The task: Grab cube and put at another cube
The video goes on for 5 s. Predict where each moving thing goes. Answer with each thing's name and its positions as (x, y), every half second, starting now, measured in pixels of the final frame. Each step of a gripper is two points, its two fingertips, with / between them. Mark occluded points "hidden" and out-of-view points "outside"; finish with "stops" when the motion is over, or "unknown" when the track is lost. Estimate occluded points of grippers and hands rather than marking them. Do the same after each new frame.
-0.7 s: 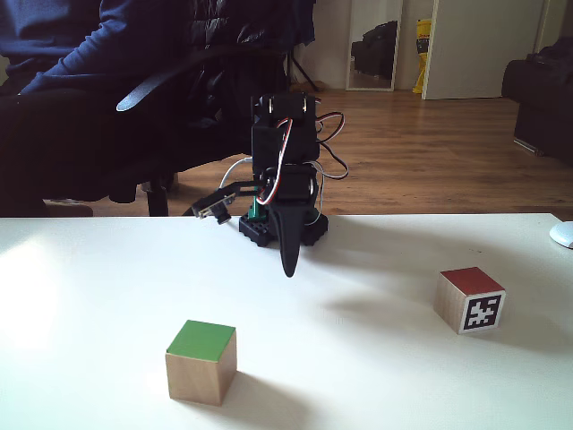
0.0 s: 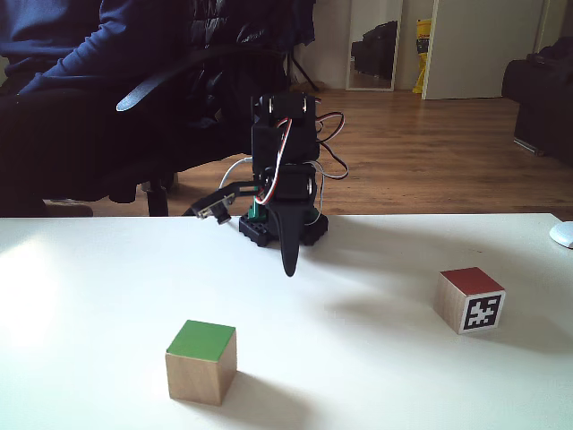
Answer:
green-topped wooden cube: (202, 362) (202, 362) (202, 362) (202, 362) (202, 362) (212, 351) (262, 298) (324, 249) (412, 230) (459, 235) (467, 242)
black robot gripper: (290, 276)/(290, 269) (256, 271)/(268, 263) (222, 267)/(246, 257) (173, 330)/(214, 294) (173, 367)/(212, 322) (193, 382)/(224, 335) (253, 314)/(266, 283) (326, 252)/(318, 236) (426, 231)/(397, 219) (478, 238)/(440, 223) (486, 246)/(448, 229)

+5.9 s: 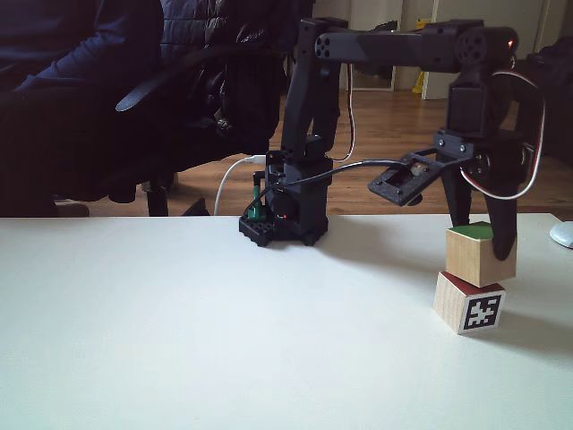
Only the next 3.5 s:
black robot gripper: (501, 260)/(463, 239) (509, 262)/(463, 240) (524, 220)/(464, 201) (435, 109)/(392, 111) (284, 101)/(285, 115) (297, 254)/(296, 247) (298, 262)/(297, 256) (298, 271)/(297, 264)

